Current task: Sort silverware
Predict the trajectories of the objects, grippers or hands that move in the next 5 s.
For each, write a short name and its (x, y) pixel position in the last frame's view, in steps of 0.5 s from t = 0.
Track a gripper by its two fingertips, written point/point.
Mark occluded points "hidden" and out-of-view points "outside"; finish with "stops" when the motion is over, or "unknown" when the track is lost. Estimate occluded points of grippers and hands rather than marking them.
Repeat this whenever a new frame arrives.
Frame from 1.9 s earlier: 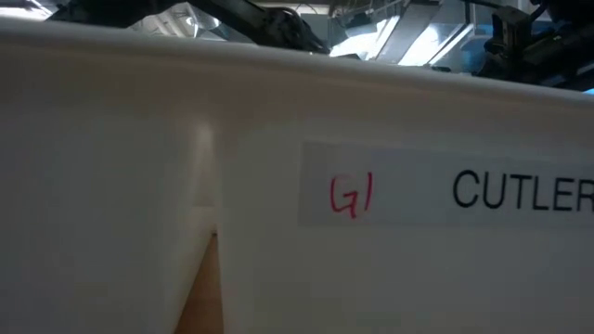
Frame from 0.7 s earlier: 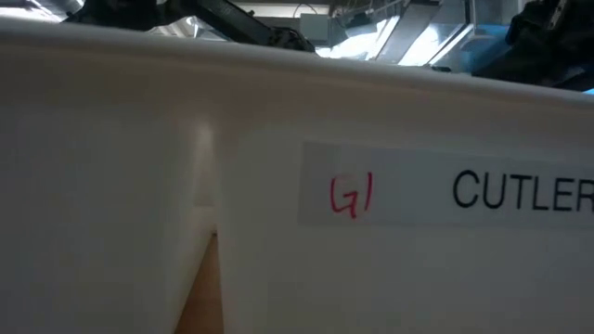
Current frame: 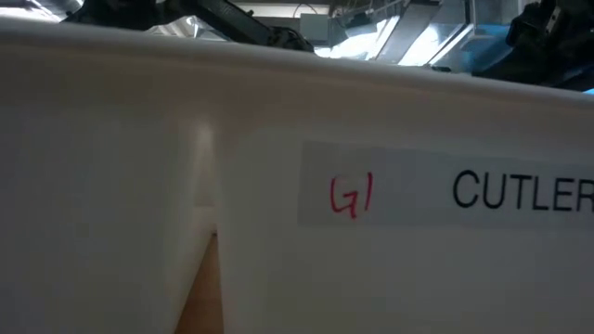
left gripper: (339, 139)/(320, 142) (351, 128)/(332, 131) (347, 131)/(328, 134) (343, 135)/(324, 137) stops

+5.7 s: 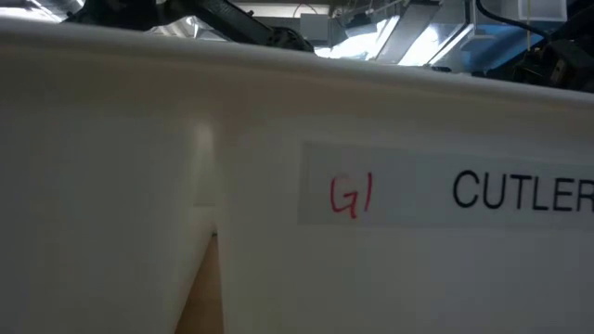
left gripper: (338, 139)/(319, 142) (338, 138)/(319, 141) (338, 138)/(319, 141) (338, 139)/(319, 142) (337, 140)/(319, 143) (336, 141)/(318, 143) (335, 142)/(317, 145) (333, 144)/(315, 146) (332, 144)/(313, 146) (323, 143)/(303, 145) (304, 145)/(281, 147)
right gripper: (471, 82)/(478, 87) (471, 82)/(478, 87) (471, 82)/(478, 87) (471, 82)/(478, 87) (471, 81)/(477, 87) (470, 81)/(477, 87) (469, 81)/(476, 87) (463, 92)/(472, 97) (442, 114)/(455, 119) (416, 129)/(433, 133) (401, 138)/(420, 142)

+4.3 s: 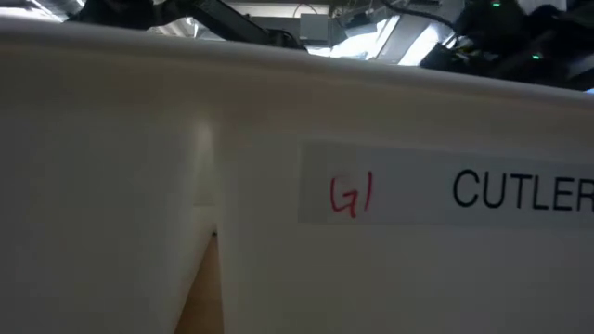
white plastic cutlery bin: (297, 190) (297, 190) (297, 190) (297, 190) (301, 196) (308, 204) stops
left gripper: (330, 142)/(312, 145) (312, 144)/(290, 147) (293, 146)/(268, 148) (274, 148)/(246, 150) (276, 150)/(249, 152) stops
right gripper: (422, 125)/(438, 130) (407, 135)/(425, 139) (391, 144)/(412, 147) (376, 153)/(399, 156) (389, 169)/(412, 172) (376, 166)/(399, 169) (369, 160)/(393, 163) (369, 165)/(393, 167) (369, 168)/(392, 171) (367, 174)/(390, 177) (366, 174)/(388, 177)

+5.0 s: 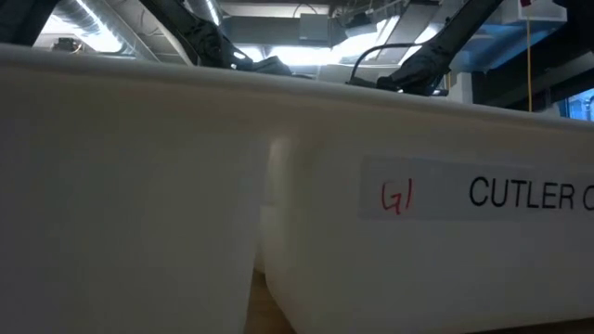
left gripper: (280, 152)/(252, 154) (277, 160)/(249, 161) (269, 172)/(241, 173) (269, 173)/(241, 175) (269, 178)/(241, 180) (268, 181)/(241, 183) (267, 182)/(241, 184) (267, 182)/(241, 184) (265, 180)/(244, 182) (263, 179)/(248, 180) (260, 177)/(252, 178)
right gripper: (366, 174)/(388, 177) (366, 174)/(388, 177) (366, 176)/(388, 179) (367, 173)/(389, 176) (367, 161)/(389, 163) (367, 171)/(389, 174) (369, 172)/(382, 175) stops

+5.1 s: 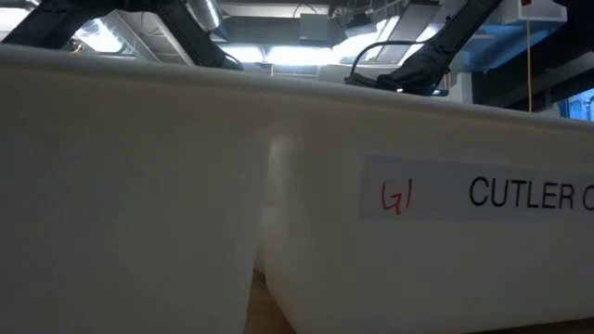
green-handled knife: hidden hidden hidden hidden hidden (397, 48) (483, 121) hidden hidden hidden hidden
left gripper: (260, 176)/(252, 178) (260, 176)/(252, 178) (260, 176)/(252, 178) (278, 154)/(271, 156) (336, 89)/(326, 92) (415, 38)/(404, 43) (452, 104)/(442, 110) (324, 47)/(315, 49) (219, 15)/(189, 30) (170, 47)/(125, 68) (135, 77)/(94, 91)
right gripper: (371, 172)/(379, 174) (368, 161)/(375, 163) (365, 151)/(372, 152) (394, 122)/(401, 124) (415, 91)/(422, 92) (433, 76)/(438, 77) (437, 55)/(442, 58) (453, 41)/(458, 44) (461, 54)/(466, 58) (457, 89)/(461, 95) (464, 102)/(469, 108)

